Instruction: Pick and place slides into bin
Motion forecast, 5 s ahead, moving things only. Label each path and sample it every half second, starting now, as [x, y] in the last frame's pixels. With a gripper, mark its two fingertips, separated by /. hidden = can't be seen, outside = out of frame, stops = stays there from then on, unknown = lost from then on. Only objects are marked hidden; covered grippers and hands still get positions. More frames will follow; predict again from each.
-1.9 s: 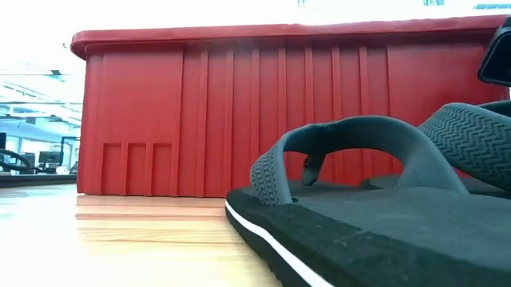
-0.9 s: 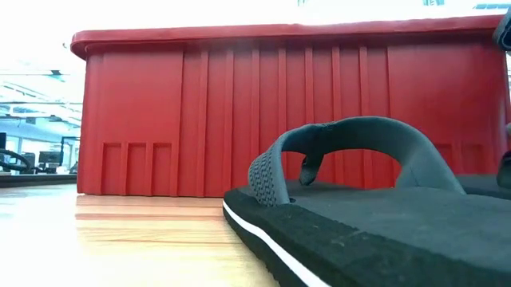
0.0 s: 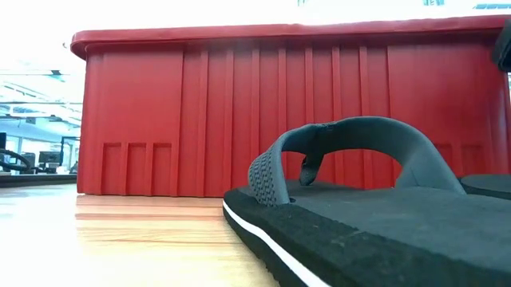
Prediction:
black flip-flop with white label: [492, 187] [492, 187] [492, 187] [493, 184] [492, 179] [489, 168] [483, 147] [477, 132] [473, 105] [470, 74] [468, 77]

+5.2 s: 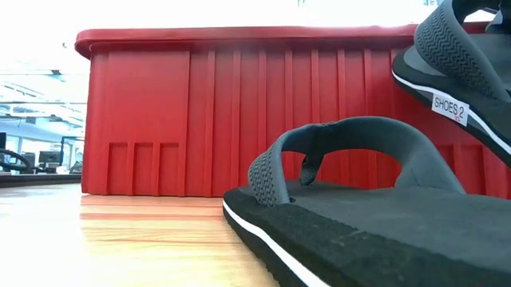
black flip-flop with white label: [467, 78] [471, 70] [473, 61] [475, 62] [475, 62] [473, 62] [471, 62] [467, 60] [461, 57] [455, 28] hidden
left gripper: outside outside [428, 4]/[415, 10] [435, 16]/[422, 21] [445, 20]/[431, 26] [458, 19]/[442, 27] [470, 18]/[453, 28] [472, 11]/[459, 19] [471, 2]/[463, 6] outside outside

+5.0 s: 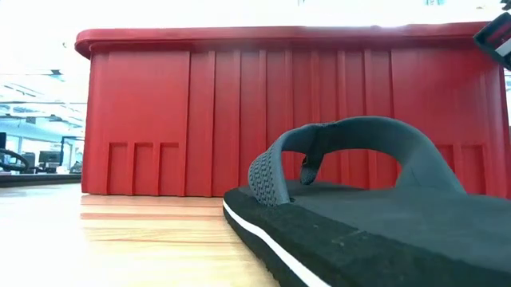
black flip-flop with white label: hidden hidden hidden hidden [312, 14] hidden hidden hidden hidden hidden [346, 17]
left gripper: outside outside outside outside outside [318, 35]/[313, 37] [316, 67]/[311, 69] [328, 61]/[323, 63] [346, 41]/[340, 42] [356, 20]/[350, 21] [358, 4]/[353, 6]

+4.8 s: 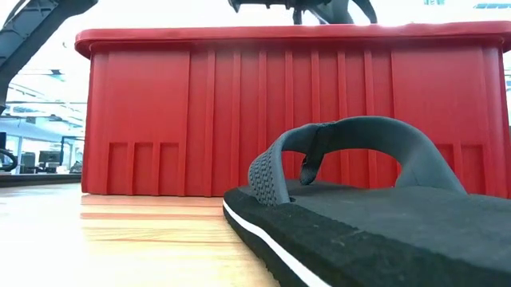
black flip-flop with white label: [343, 18] [350, 15] [356, 15] [358, 16] [361, 19] [364, 22] hidden hidden hidden hidden hidden
left gripper: [356, 6]/[351, 8] [361, 1]/[356, 2] outside outside [363, 11]/[358, 12] [351, 29]/[347, 30] [354, 43]/[351, 43] [367, 58]/[372, 58] [374, 70]/[379, 70] [378, 76]/[383, 76] [382, 81]/[387, 81]

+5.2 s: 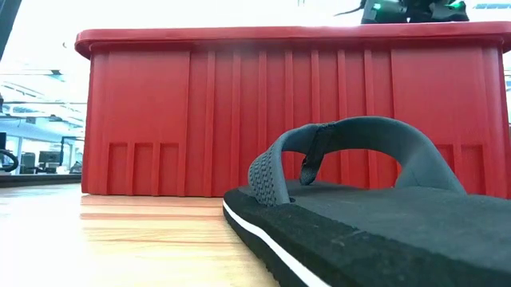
red plastic bin: [296, 111] [296, 111] [296, 111] [296, 111] [295, 111] [289, 111] [280, 112] stops
left gripper: [383, 84]/[388, 84] [383, 84]/[388, 84] [383, 84]/[388, 84] [383, 84]/[388, 84] [381, 84]/[388, 84] [371, 84]/[386, 84] [359, 82]/[387, 82] [359, 75]/[387, 75] [359, 67]/[388, 67] outside outside

